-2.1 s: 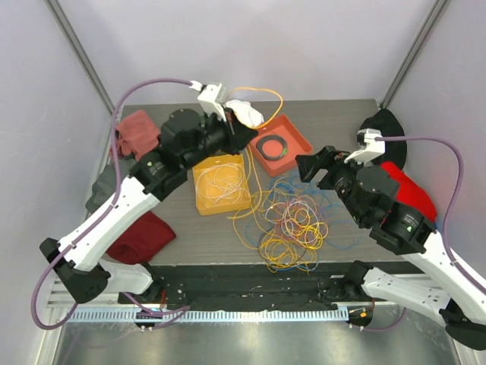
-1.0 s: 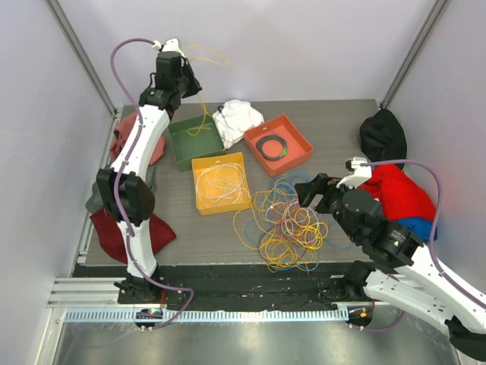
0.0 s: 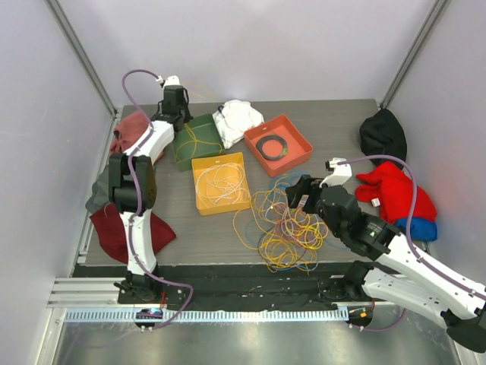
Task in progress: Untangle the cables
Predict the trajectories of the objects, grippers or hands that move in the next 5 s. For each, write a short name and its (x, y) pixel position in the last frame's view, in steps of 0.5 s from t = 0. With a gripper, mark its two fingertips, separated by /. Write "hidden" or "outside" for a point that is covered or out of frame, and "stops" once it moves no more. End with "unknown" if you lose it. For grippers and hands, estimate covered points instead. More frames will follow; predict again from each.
yellow cable: (272, 208) (272, 208) (272, 208) (272, 208) (272, 208) (272, 208) (271, 200) (269, 182) (268, 163) (260, 144) (252, 125)
robot's left gripper: (183, 114)/(183, 114) (176, 110)/(176, 110) (174, 135)/(186, 134) (162, 134)/(186, 129) (195, 145)/(222, 140) (241, 182)/(263, 184) (258, 189)/(276, 192) (270, 191)/(270, 191) (265, 134)/(265, 134) (223, 87)/(223, 87) (203, 44)/(203, 44)
robot's right gripper: (288, 189)/(311, 190) (290, 190)/(312, 191) (293, 190)/(315, 192) (292, 191)/(314, 192) (288, 197)/(311, 198) (287, 196)/(308, 198) (296, 194)/(317, 197) (298, 194)/(318, 197) (300, 195)/(320, 198) (307, 195)/(327, 199) (302, 195)/(323, 198)

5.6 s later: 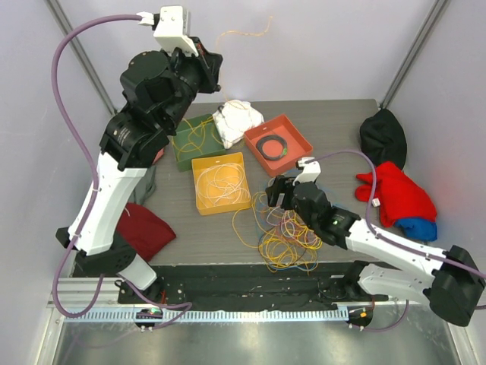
yellow cable: (241, 103) (224, 111) (191, 119) (192, 131) (191, 133) (193, 135) stops
robot's left gripper: (221, 55)/(221, 55) (205, 59)/(205, 59) (175, 73)/(175, 73) (173, 105)/(174, 105) (167, 94)/(167, 94) (178, 137)/(178, 137) (171, 130)/(195, 124) (182, 131)/(208, 123) (239, 201)/(263, 204) (251, 222)/(264, 224) (254, 221)/(262, 222)
robot's right gripper: (268, 189)/(290, 188) (277, 182)/(298, 182) (296, 184)/(318, 185) (297, 188)/(319, 189) (296, 191)/(318, 193) (298, 193)/(320, 194) (300, 193)/(321, 195) (297, 195)/(318, 197) (294, 200)/(315, 202) (295, 202)/(315, 204) (298, 203)/(318, 205)

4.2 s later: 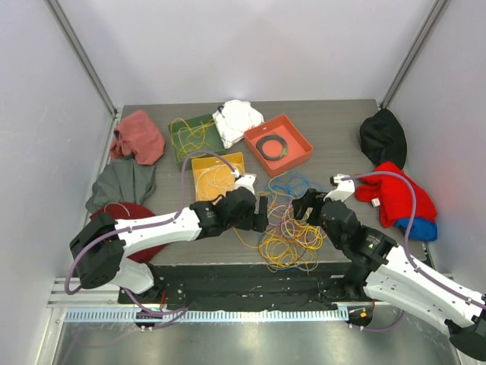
yellow cable: (278, 231) (278, 231) (278, 231) (277, 228) (269, 193) (262, 139) (213, 120) (201, 119) (196, 128) (194, 127) (191, 119)
robot's left gripper: (245, 217)/(267, 221) (254, 221)/(265, 223) (254, 220)/(260, 221) (254, 219)/(254, 219) (260, 159)/(260, 159) (258, 115)/(258, 116) (195, 77)/(195, 77) (177, 79)/(177, 79) (176, 102)/(176, 102) (167, 87)/(167, 86) (159, 70)/(159, 70)
robot's right gripper: (294, 201)/(315, 203) (297, 202)/(317, 205) (298, 203)/(319, 206) (299, 203)/(320, 206) (299, 202)/(320, 205) (307, 193)/(327, 196) (311, 194)/(331, 197) (315, 194)/(336, 196) (313, 194)/(335, 196) stops

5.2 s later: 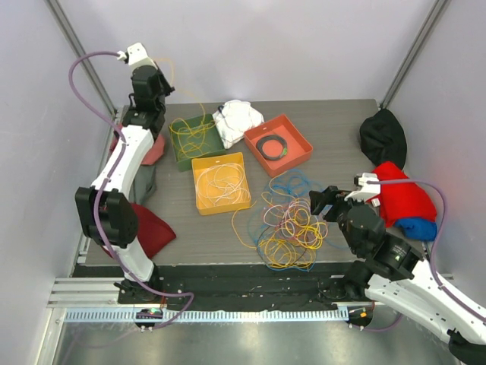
yellow cable: (189, 116) (196, 134) stops
yellow cable: (267, 239) (267, 239) (267, 239) (267, 239) (267, 239) (267, 239) (267, 239) (268, 239) (270, 239) (272, 227) (272, 189)
robot's left gripper: (161, 78)/(161, 78) (185, 121)/(185, 120) (195, 132)/(195, 132) (190, 136)/(190, 136) (167, 125)/(191, 116) (243, 181)/(269, 185) (228, 223)/(250, 225) (227, 230)/(246, 230) (243, 227)/(244, 227) (252, 219)/(253, 219) (261, 144)/(262, 144)
robot's right gripper: (311, 192)/(333, 194) (311, 193)/(332, 195) (310, 193)/(331, 195) (309, 193)/(331, 195) (308, 194)/(330, 195) (304, 196)/(325, 198) (305, 200)/(325, 202) stops

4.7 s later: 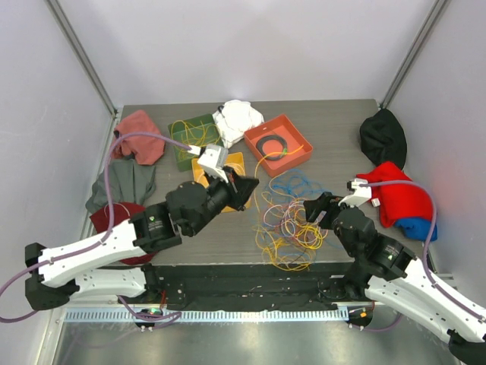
yellow cable: (273, 213) (271, 166) (267, 134) (271, 140) (271, 144) (270, 150) (269, 182) (268, 192) (268, 196) (255, 203) (231, 176)
robot's left gripper: (258, 179)/(258, 180) (259, 112)/(259, 112) (253, 68)/(254, 68) (260, 73)/(261, 73) (261, 84)/(261, 84) (242, 130)/(243, 130) (265, 176)/(269, 179) (275, 177)/(290, 189) (281, 181)/(298, 193) (275, 172)/(275, 172) (252, 162)/(252, 162)
robot's right gripper: (305, 202)/(325, 205) (307, 197)/(326, 200) (296, 199)/(314, 199) (281, 212)/(297, 209) (282, 215)/(284, 215) (298, 156)/(298, 156) (296, 146)/(297, 146) (292, 158)/(292, 158) (288, 162)/(288, 162) (293, 169)/(306, 166) (305, 183)/(318, 181)

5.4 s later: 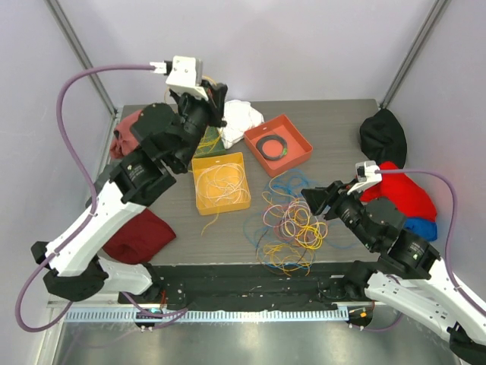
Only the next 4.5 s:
yellow cable: (211, 151) (199, 134) (204, 107) (231, 118) (244, 120) (249, 131) (254, 136) (266, 148) (275, 164) (276, 162)
robot's left gripper: (225, 85)/(225, 85) (195, 28)/(196, 28) (213, 28)/(214, 28) (266, 51)/(266, 51) (279, 66)/(280, 66) (288, 75)/(289, 75) (287, 87)/(287, 88) (251, 145)/(257, 148) (260, 148)/(272, 156) (254, 164)/(270, 179)
robot's right gripper: (303, 190)/(315, 188) (304, 190)/(316, 188) (284, 190)/(297, 187) (261, 182)/(277, 175) (249, 176)/(263, 168) (238, 173)/(251, 164) (246, 164)/(246, 164) (279, 132)/(279, 132) (276, 141)/(277, 141) (279, 138)/(279, 138)

